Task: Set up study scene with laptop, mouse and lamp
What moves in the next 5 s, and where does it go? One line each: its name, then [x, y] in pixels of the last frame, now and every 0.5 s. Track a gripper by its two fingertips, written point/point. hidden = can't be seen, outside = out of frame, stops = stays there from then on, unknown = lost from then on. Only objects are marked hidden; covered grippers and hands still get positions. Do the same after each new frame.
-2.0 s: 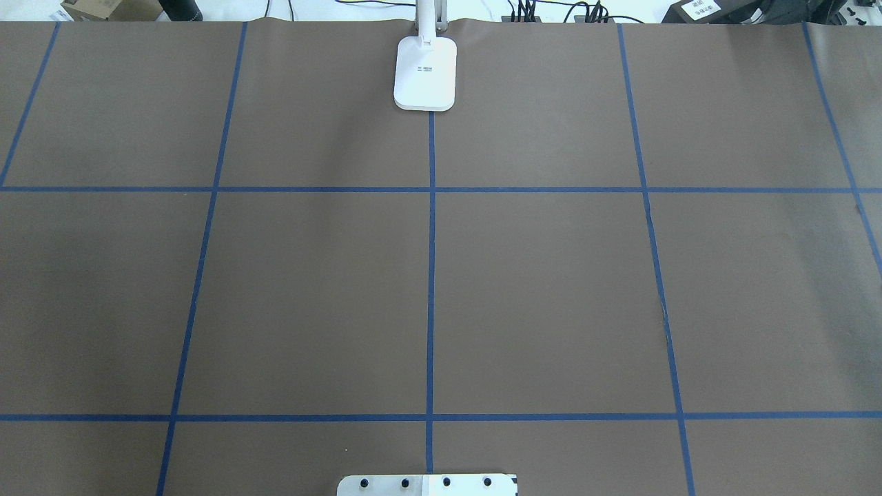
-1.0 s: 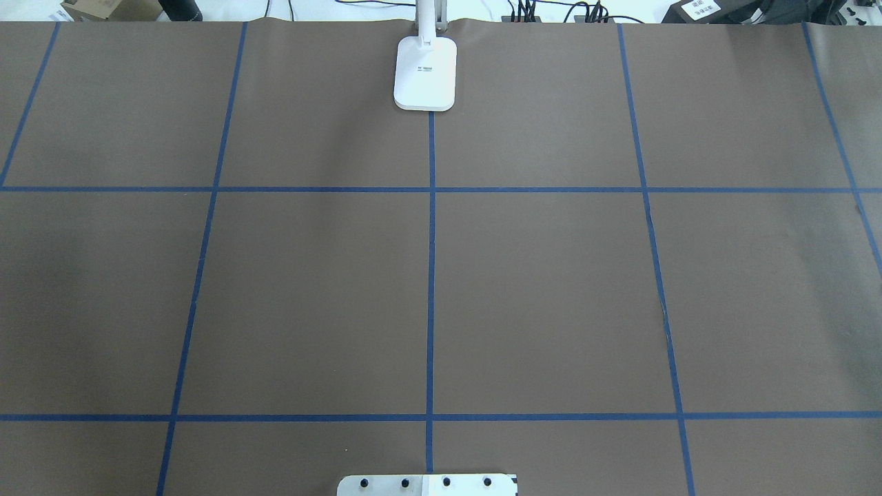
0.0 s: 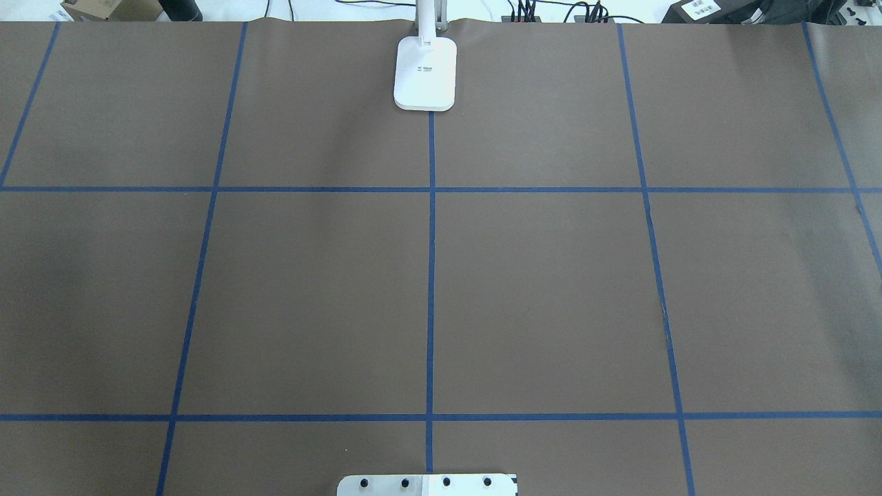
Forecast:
grey laptop: hidden hidden hidden hidden hidden hidden [8, 372] [62, 305] [122, 251] [204, 266] [256, 276]
robot's left gripper: outside outside outside outside outside outside outside outside [1, 154]/[3, 150] [130, 173]/[131, 170] [202, 182]/[203, 178]

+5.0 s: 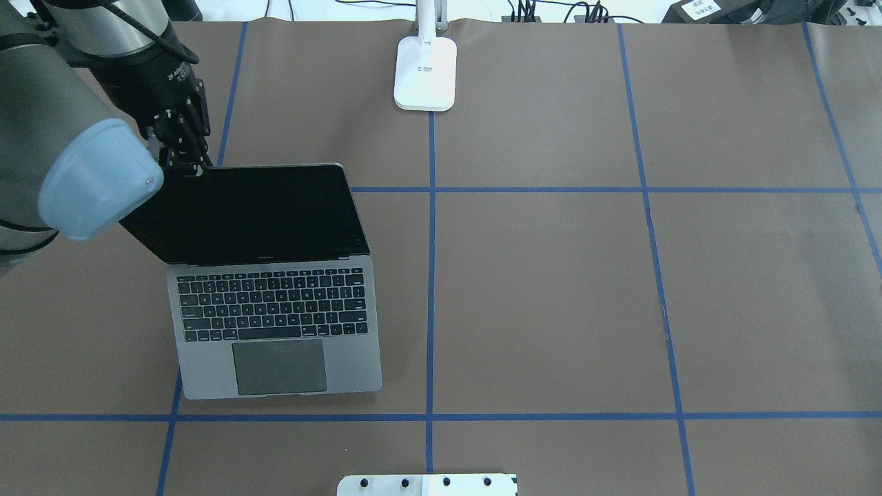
grey laptop: [259, 277] [276, 269] [292, 261] [305, 252] [313, 244] [322, 232] [316, 219] [309, 207] [307, 204] stops
robot's left gripper: [206, 182]/[207, 179] [243, 173]/[244, 170] [257, 165]/[258, 162] [277, 152]/[277, 150] [290, 143]/[291, 140] [297, 133]/[297, 130] [293, 119]/[293, 116] [283, 108]/[284, 106] [282, 105]/[283, 103] [286, 101]/[287, 99] [289, 99]/[290, 97]

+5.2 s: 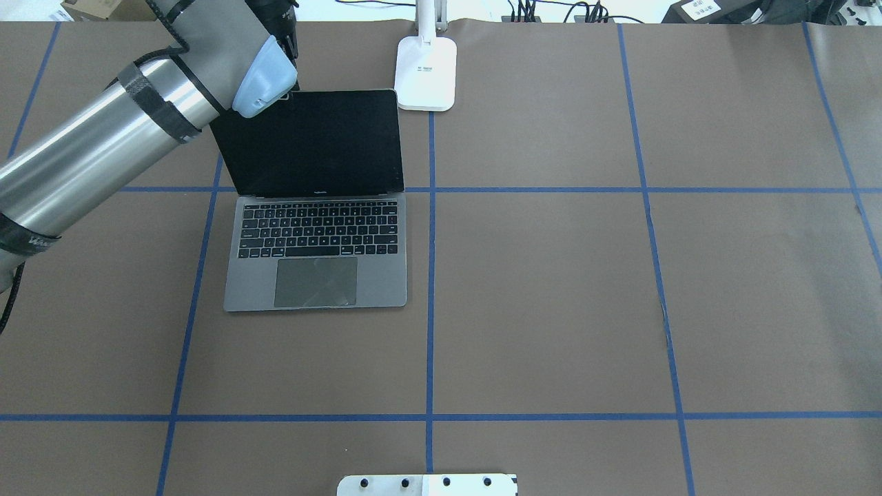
robot's left gripper: [289, 102]/[291, 95] [280, 112]/[291, 72] [261, 101]/[275, 55] [227, 121]/[247, 67] [192, 127]/[230, 74] [164, 125]/[220, 87] [110, 152]/[178, 133] [105, 157]/[174, 139] [107, 153]/[176, 136] [112, 158]/[181, 141] [113, 159]/[182, 143]

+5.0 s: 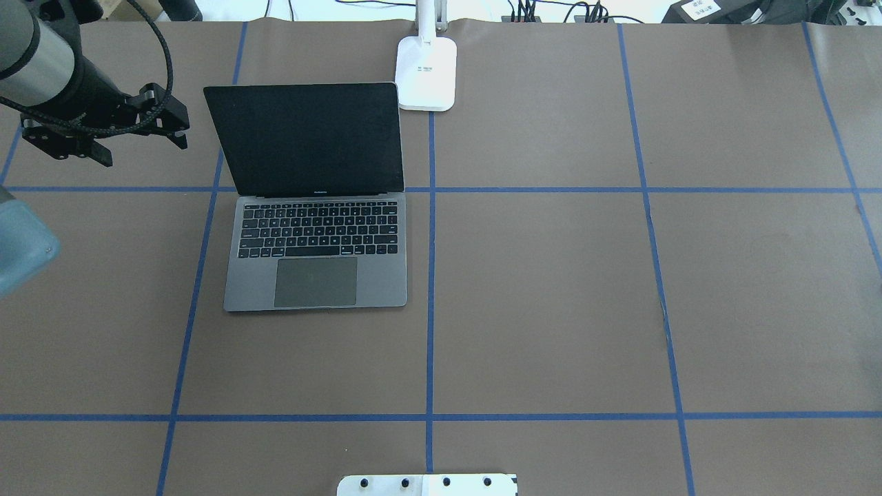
robot's left gripper: [113, 159]/[182, 143] [118, 166]/[187, 151] [122, 170]/[191, 155] stops

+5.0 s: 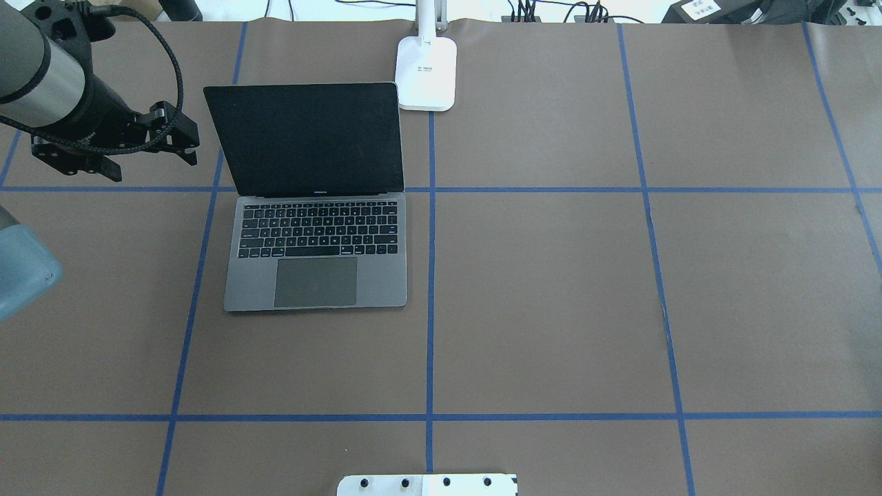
black mouse pad: hidden hidden hidden hidden hidden [743, 332] [684, 328] [623, 325] [578, 313] [552, 292] [535, 274]
robot's left gripper: [122, 173]/[192, 158] [113, 181]/[183, 166] [70, 207]/[142, 199] outside/[71, 225] outside/[6, 230] outside outside stops
robot's right gripper: outside outside outside outside [849, 280]/[849, 280] [737, 296]/[737, 296] [671, 294]/[672, 294] [615, 288]/[616, 288] [566, 275]/[567, 275] [531, 253]/[531, 253] [507, 235]/[508, 235]

